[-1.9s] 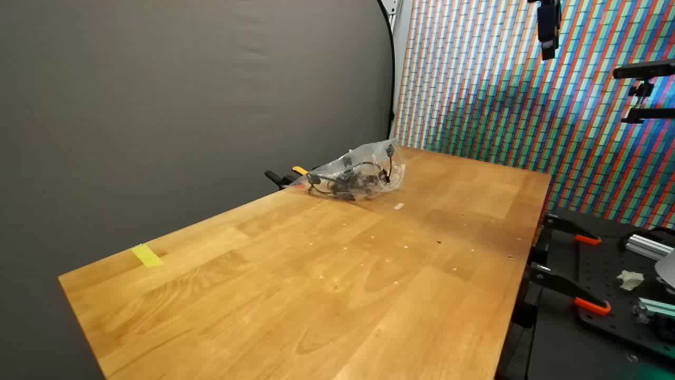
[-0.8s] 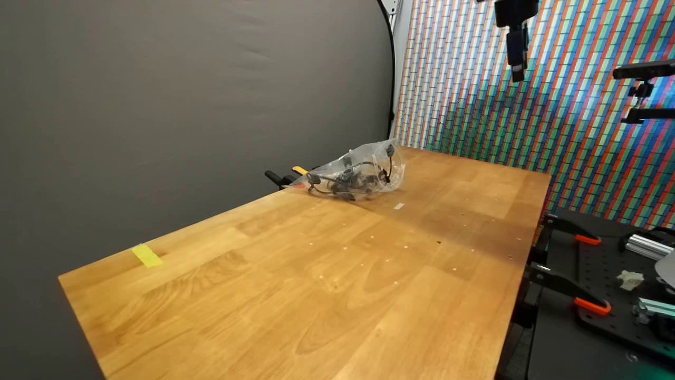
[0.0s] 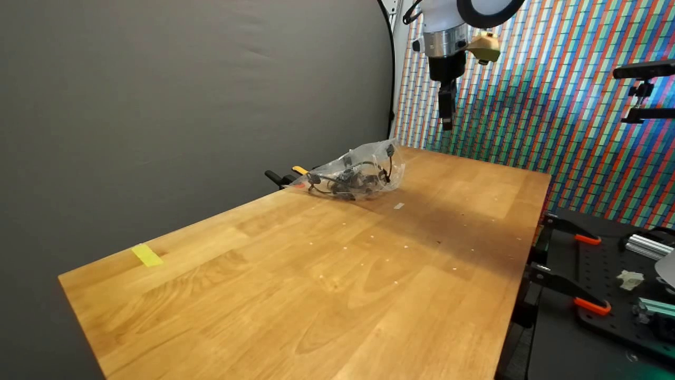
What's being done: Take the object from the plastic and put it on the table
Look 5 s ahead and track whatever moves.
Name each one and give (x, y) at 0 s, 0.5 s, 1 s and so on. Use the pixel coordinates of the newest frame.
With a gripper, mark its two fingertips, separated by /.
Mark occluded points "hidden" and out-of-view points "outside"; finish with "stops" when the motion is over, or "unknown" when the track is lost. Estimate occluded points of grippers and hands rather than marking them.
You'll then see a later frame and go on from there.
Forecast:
gripper: (450, 113)/(447, 129) (419, 130)/(419, 148) (402, 141)/(401, 158) (392, 146)/(390, 161) (390, 153)/(388, 167) (384, 153)/(384, 167) (378, 157)/(380, 172) (373, 160)/(376, 175) (369, 163)/(372, 177) (367, 168)/(368, 174) (370, 169)/(371, 171)

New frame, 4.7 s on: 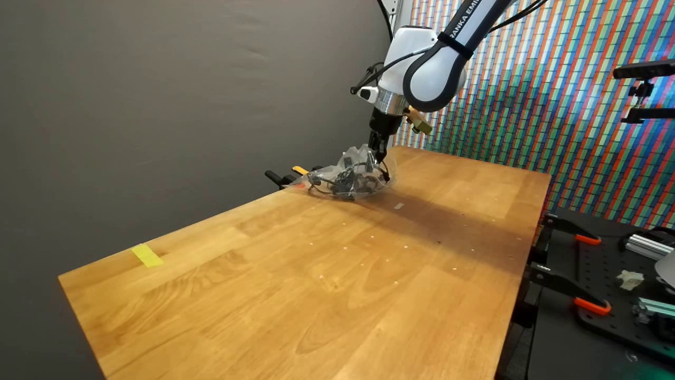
black cable harness: (351, 177) (353, 173) (356, 163) (367, 145) (386, 129) (424, 123) (468, 123) (512, 123) (510, 133) (480, 150) (415, 185)
clear plastic bag: (352, 175) (354, 172) (351, 163) (351, 154) (355, 153) (357, 162) (360, 174) (362, 186) stops
gripper: (368, 169)/(368, 172) (372, 168)/(372, 170) (379, 151)/(380, 153) (382, 125)/(383, 127) (400, 102)/(399, 103) (446, 94)/(445, 95) (493, 84)/(493, 85) (525, 81)/(525, 82) (529, 91)/(529, 91) (504, 105)/(504, 104) (425, 150)/(425, 150)

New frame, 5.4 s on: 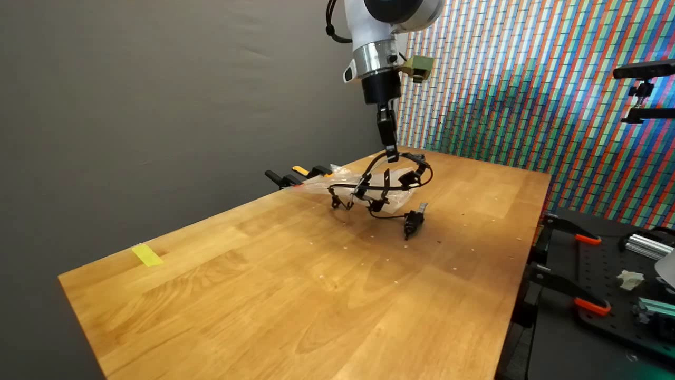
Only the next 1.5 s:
black cable harness: (386, 190) (359, 180) (355, 188) (353, 197)
clear plastic bag: (361, 188) (360, 179) (357, 177) (355, 175)
gripper: (394, 161)/(394, 162) (366, 155)/(366, 156) (350, 133)/(349, 142) (367, 125)/(361, 143)

